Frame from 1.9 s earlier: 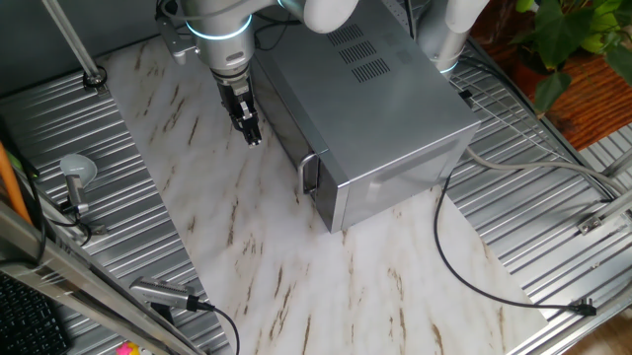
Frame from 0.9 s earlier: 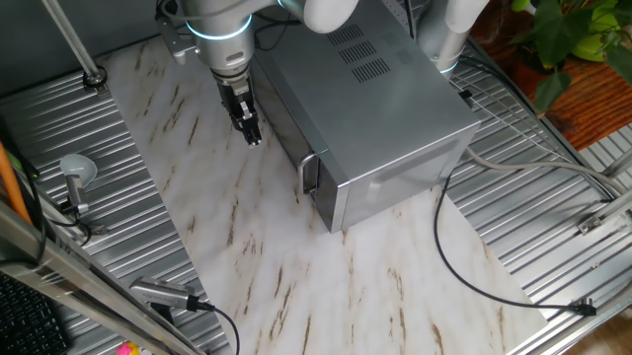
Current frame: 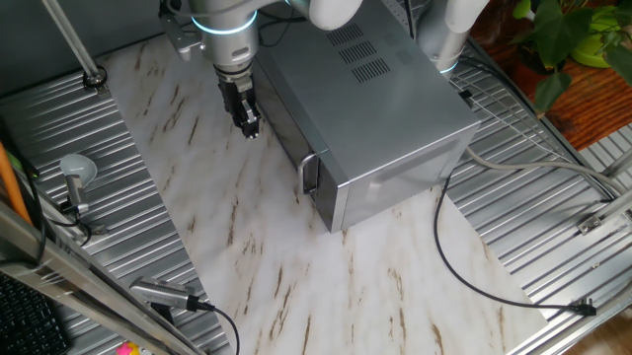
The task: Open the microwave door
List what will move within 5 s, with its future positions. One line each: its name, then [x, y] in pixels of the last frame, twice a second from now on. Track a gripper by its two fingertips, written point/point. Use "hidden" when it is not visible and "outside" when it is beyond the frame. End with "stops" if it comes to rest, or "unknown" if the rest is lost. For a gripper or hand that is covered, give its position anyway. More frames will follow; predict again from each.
gripper: [249, 140]/[237, 121] [244, 133]/[242, 130] [243, 132]/[243, 132] [243, 132]/[243, 132] [243, 132]/[243, 132] [243, 132]/[243, 132] [243, 132]/[243, 132] [243, 132]/[243, 132] [244, 132]/[244, 132] [245, 131]/[245, 131] [235, 126]/[235, 126]

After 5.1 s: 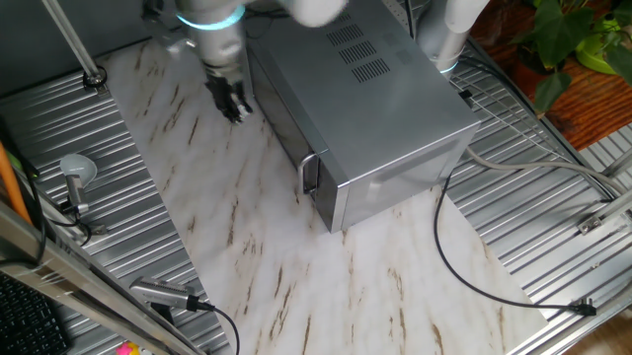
gripper: [228, 122]/[228, 122] [211, 114]/[211, 114] [214, 114]/[214, 114] [214, 114]/[214, 114] [226, 119]/[226, 119] [243, 134]/[243, 134] [221, 129]/[221, 129] [214, 124]/[214, 124] [214, 124]/[214, 124] [218, 126]/[218, 126] [252, 140]/[252, 140]

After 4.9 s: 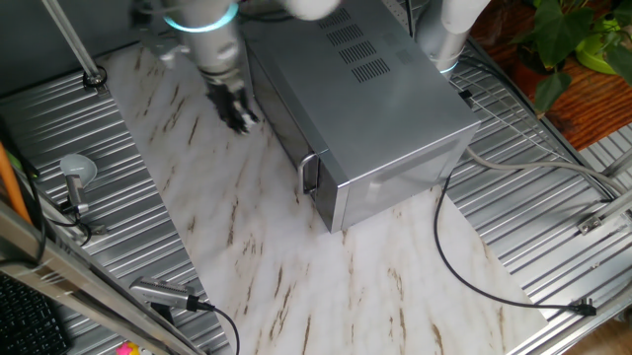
potted green plant: [559, 47] [559, 47] [559, 47] [559, 47] [559, 47] [559, 47] [559, 47] [561, 47] [566, 47] [581, 50] [586, 35]
gripper: [244, 137]/[244, 137] [268, 148]/[268, 148] [271, 147]/[271, 147] [270, 149]/[270, 149] [277, 148]/[272, 142] [279, 154]/[274, 147] [285, 164]/[281, 157] [293, 167]/[289, 160] [298, 169]/[294, 161] [301, 168]/[297, 161] [304, 169]/[300, 161]

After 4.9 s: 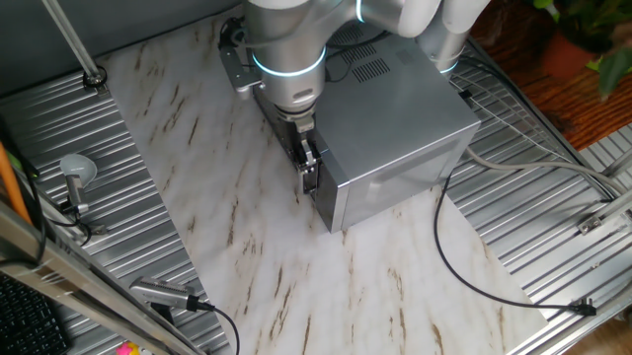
microwave door: [283, 124] [283, 124] [283, 124] [280, 126] [277, 128] [274, 130] stops
potted green plant: [586, 35] [589, 32] [591, 29] [593, 27] [595, 25] [597, 24] [598, 25] [599, 27] [604, 31] [606, 25] [604, 25]
gripper: [304, 169]/[300, 161] [303, 167]/[300, 162] [302, 166]/[299, 162] [296, 168]/[294, 163] [274, 175]/[272, 171] [274, 172]/[271, 167] [273, 179]/[261, 161] [276, 173]/[262, 156] [282, 158]/[275, 150] [295, 141]/[295, 141] [305, 140]/[305, 140]

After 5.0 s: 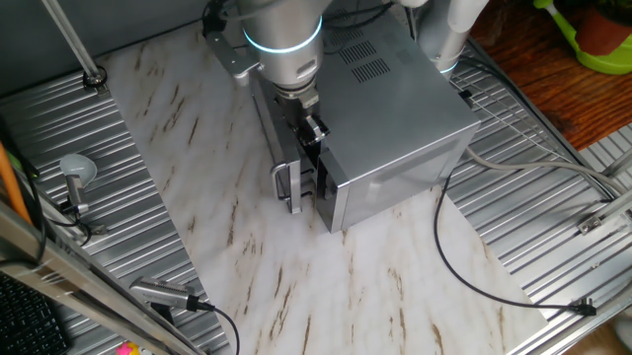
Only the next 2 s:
microwave door: [273, 131] [264, 133] [251, 135] [245, 135] [245, 135]
gripper: [305, 140]/[305, 140] [288, 142]/[288, 142] [264, 143]/[264, 143] [251, 146]/[251, 146] [255, 150]/[255, 150]

